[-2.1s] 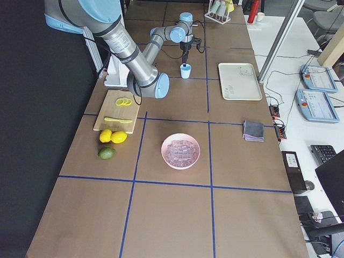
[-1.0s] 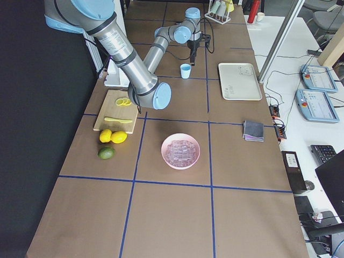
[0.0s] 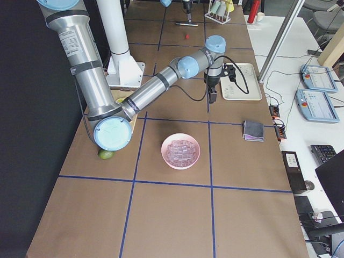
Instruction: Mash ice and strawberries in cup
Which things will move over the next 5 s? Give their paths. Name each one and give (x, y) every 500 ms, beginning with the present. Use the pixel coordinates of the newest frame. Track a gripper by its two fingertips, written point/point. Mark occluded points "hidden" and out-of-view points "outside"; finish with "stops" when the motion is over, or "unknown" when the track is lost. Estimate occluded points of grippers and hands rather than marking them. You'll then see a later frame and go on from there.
small red strawberry: (187, 37) (187, 37) (187, 37) (187, 37) (187, 37) (190, 37) (192, 37) (193, 44) (189, 55) (185, 62) hidden
robot's left gripper: (189, 21)/(189, 25) (187, 29)/(187, 34) (187, 33)/(187, 39) (186, 35)/(186, 40) (186, 37)/(186, 39) (185, 36)/(185, 38) (190, 36)/(190, 38) (193, 43)/(194, 45) (187, 58)/(188, 60) (183, 63)/(184, 65) (183, 63)/(184, 65)
robot's right gripper: (208, 90)/(211, 103) (207, 104)/(211, 118) (204, 116)/(208, 131) (202, 120)/(206, 135) (202, 121)/(206, 136) (202, 129)/(205, 145) (191, 148)/(194, 167) (183, 164)/(185, 184) stops

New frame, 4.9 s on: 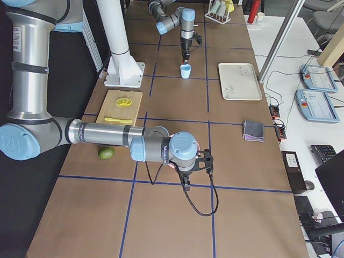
robot's left gripper: (183, 63)/(184, 65) (184, 64)/(185, 66) (185, 61)/(187, 66) (189, 54)/(191, 60) (192, 34)/(192, 39) (192, 17)/(190, 23) (192, 13)/(190, 19) (193, 17)/(191, 22) (192, 19)/(191, 24) stops

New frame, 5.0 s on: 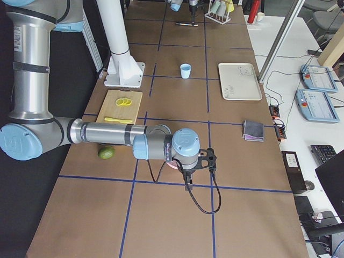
steel muddler with black tip: (187, 24) (187, 24) (187, 24) (188, 23) (191, 19) (195, 16) (199, 16) (200, 16) (199, 15) (193, 20) (183, 34)
robot's left gripper: (192, 21)/(191, 26) (191, 23)/(190, 28) (190, 24)/(190, 28) (189, 26)/(189, 28) (192, 24)/(192, 25) (197, 17)/(196, 18) (207, 15)/(206, 16) (205, 16)/(204, 16) (204, 9)/(202, 9) (197, 16)/(194, 17) (187, 31)/(184, 32)

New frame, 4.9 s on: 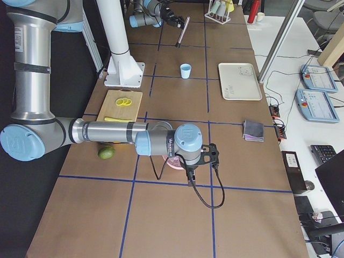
steel muddler with black tip: (183, 32) (185, 40) (188, 48) (189, 52) (190, 55) (190, 58) (190, 59) (190, 60) (190, 58) (191, 50) (192, 42)
robot's left gripper: (187, 28)/(184, 29) (188, 38)/(186, 39) (191, 44)/(189, 45) (192, 48)/(190, 49) (193, 50)/(191, 52) (193, 53)/(191, 54) (193, 54)/(191, 56) (194, 54)/(192, 56) (194, 55)/(192, 56) (195, 52)/(193, 53) (196, 39)/(194, 40)

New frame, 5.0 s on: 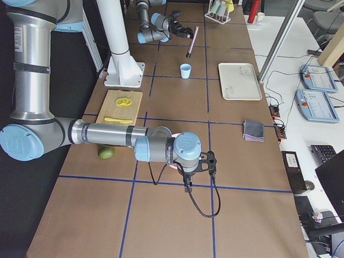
steel muddler with black tip: (192, 42) (197, 38) (202, 33) (203, 29) (198, 26) (194, 22) (191, 21) (189, 20) (188, 21) stops
robot's left gripper: (196, 38)/(194, 39) (199, 29)/(197, 29) (206, 31)/(205, 31) (210, 27)/(209, 26) (202, 23)/(203, 23) (196, 23)/(196, 24) (193, 22)/(192, 23) (191, 21)/(190, 23) (191, 21)/(190, 23) (191, 19)/(190, 24) (192, 17)/(192, 23)

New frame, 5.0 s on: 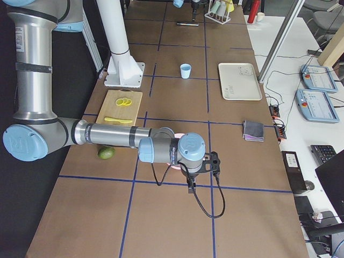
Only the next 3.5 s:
robot's left gripper: (192, 17)/(192, 22) (196, 5)/(195, 10) outside outside stops

